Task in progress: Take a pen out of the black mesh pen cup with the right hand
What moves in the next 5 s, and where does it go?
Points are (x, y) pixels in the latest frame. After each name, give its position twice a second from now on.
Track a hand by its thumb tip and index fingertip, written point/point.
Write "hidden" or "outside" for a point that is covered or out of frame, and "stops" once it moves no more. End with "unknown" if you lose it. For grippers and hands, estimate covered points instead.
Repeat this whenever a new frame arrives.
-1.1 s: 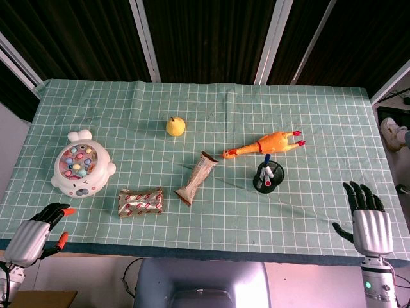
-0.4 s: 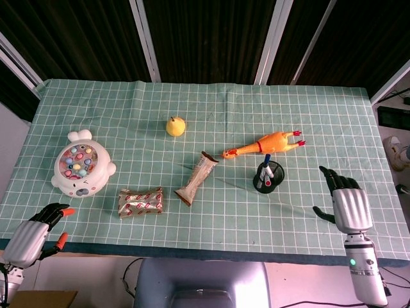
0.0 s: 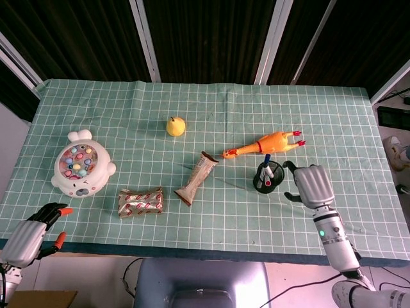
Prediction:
red-capped marker pen: (266, 178) (266, 178) (265, 176) (265, 176) (266, 175) (253, 169) (239, 166) (235, 167) (235, 169) stops
right robot hand: (285, 193)/(284, 165) (274, 191)/(272, 168) (263, 185)/(263, 169) (264, 184)/(264, 170) (265, 182)/(264, 171) (250, 177)/(249, 166) (235, 173)/(232, 162) (232, 176)/(228, 162) (236, 181)/(230, 159) (262, 187)/(258, 155) (297, 193)/(299, 160)

